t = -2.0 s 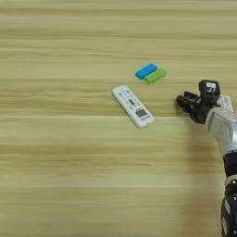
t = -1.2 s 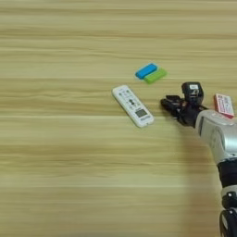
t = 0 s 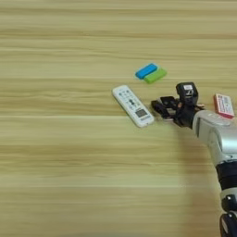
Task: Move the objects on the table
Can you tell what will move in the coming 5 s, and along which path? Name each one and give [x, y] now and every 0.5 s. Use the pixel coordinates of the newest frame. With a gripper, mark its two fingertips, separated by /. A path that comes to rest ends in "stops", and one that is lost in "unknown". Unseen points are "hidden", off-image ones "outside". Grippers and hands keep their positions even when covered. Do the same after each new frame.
black robot gripper: [153, 103]/[178, 98] [153, 99]/[186, 93] [154, 87]/[190, 80] [145, 86]/[181, 77] [134, 90]/[170, 79] [125, 99]/[159, 87] [123, 108]/[155, 94] [123, 112]/[154, 97] [123, 116]/[153, 101] stops

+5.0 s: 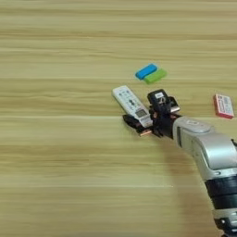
white remote control: [133, 106] [133, 106] [133, 106] [134, 106] [133, 106] [133, 106] [143, 98] [159, 93] [174, 89] [189, 86] [195, 92]
black robot gripper: [124, 116]/[153, 100] [124, 116]/[153, 100] [126, 116]/[151, 102] [128, 116]/[147, 105] [127, 116]/[143, 107] [127, 115]/[143, 107] [135, 106]/[153, 100] [150, 101]/[169, 97] [165, 96]/[184, 93] [178, 92]/[199, 91] [184, 98]/[204, 97]

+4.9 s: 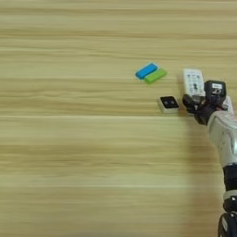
white remote control: [196, 91] [192, 95] [190, 95] [189, 95] stops
small silver cube with black top: [168, 104] [168, 104] [168, 104] [166, 104] [163, 104] [160, 104] stops
black robot gripper: [185, 97]/[205, 96] [181, 101]/[201, 100] [180, 101]/[200, 100] [178, 101]/[201, 99] [175, 101]/[204, 98] [172, 101]/[207, 96] [177, 94]/[214, 91] [183, 88]/[221, 86] [201, 86]/[235, 86] [208, 97]/[235, 98] [210, 103]/[235, 103]

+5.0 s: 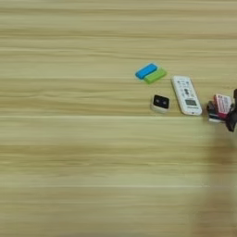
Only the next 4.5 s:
red and white box: [224, 106] [224, 106] [224, 106] [224, 106] [223, 106] [222, 106] [221, 106] [218, 106] [215, 106] [211, 94]
black robot gripper: [210, 103]/[235, 103] [207, 102]/[235, 103] [207, 101]/[235, 103] [207, 101]/[235, 102] [207, 101]/[235, 102] [211, 102]/[231, 103] [212, 103]/[228, 103] [211, 104]/[227, 104] [208, 104]/[223, 104] [203, 93]/[219, 92]

